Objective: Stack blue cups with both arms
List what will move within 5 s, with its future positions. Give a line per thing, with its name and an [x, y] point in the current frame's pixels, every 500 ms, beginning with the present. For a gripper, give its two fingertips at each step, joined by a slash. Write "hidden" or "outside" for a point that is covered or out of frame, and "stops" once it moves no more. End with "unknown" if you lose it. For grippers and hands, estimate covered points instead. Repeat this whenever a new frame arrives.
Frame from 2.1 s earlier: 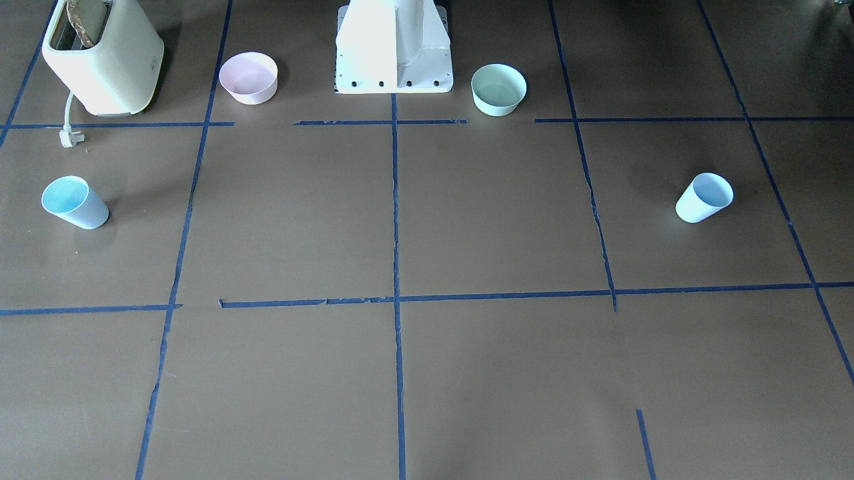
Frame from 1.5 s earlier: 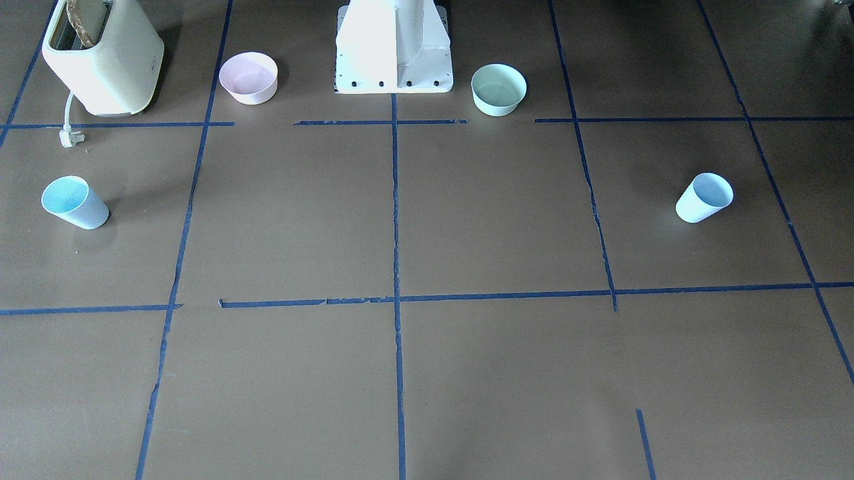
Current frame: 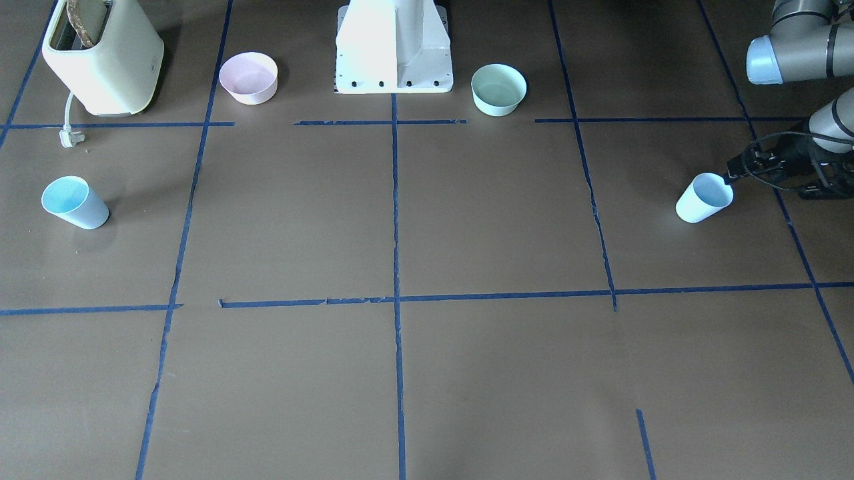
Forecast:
light blue cup: [705, 197] [701, 197] [696, 197] [639, 220] [550, 232] [457, 242] [395, 246] stops
robot's left gripper: [768, 181]/[726, 181] [740, 191]/[705, 191] [718, 196]/[706, 196] [661, 220]/[660, 220] [487, 223]/[485, 223] [422, 237]/[420, 237] [417, 240]/[415, 241] [411, 236]/[408, 236] [422, 235]/[395, 237] [451, 236]/[402, 238] [456, 237]/[408, 239]
robot's right gripper: outside outside outside outside outside outside outside outside outside [1, 186]/outside [61, 195]/[12, 201]

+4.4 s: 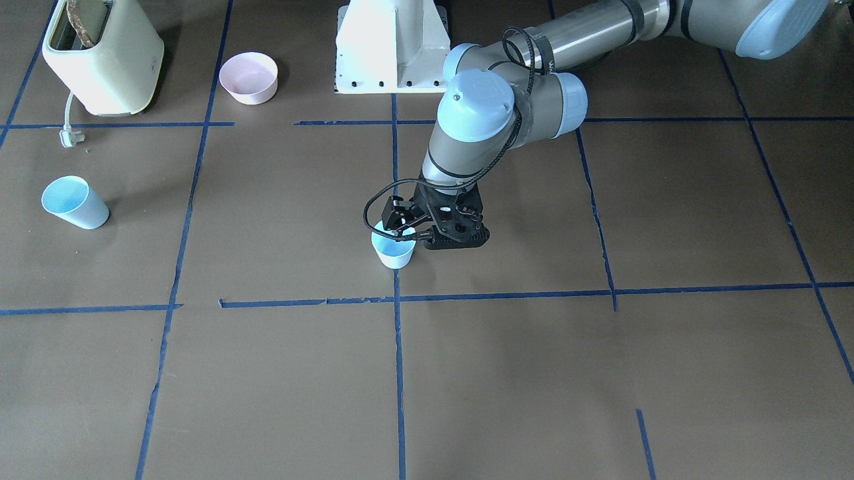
light blue cup: [75, 201] [75, 201] [75, 201] [75, 201] [149, 201] [231, 201] [350, 208] [387, 213] [392, 218] [393, 229] [394, 239]
robot's left gripper: [446, 234]/[397, 236] [455, 237]/[407, 239] [456, 235]/[408, 236] [457, 231]/[408, 232] [493, 220]/[442, 218] [541, 203]/[492, 202] [544, 206]/[496, 205] stops
robot's right gripper: outside [54, 191]/[4, 198] [73, 199]/[25, 204] [72, 213]/[49, 215] [89, 214]/[88, 214] [218, 220]/[216, 221] [349, 227]/[347, 227] [378, 233]/[376, 233] [382, 235]/[380, 235] [382, 243]/[380, 243] [395, 245]/[375, 245]

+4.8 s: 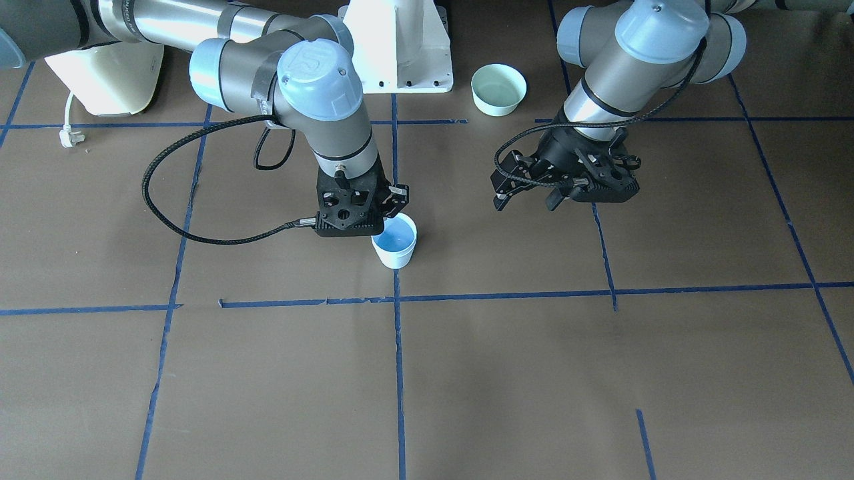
robot's left gripper: [545, 207]/[497, 207] [566, 211]/[519, 210] [714, 216]/[665, 208] outside/[826, 202] outside outside outside outside outside outside outside
robot's right gripper: [387, 244]/[379, 244] [379, 242]/[336, 243] [167, 243]/[106, 251] outside outside outside outside stops

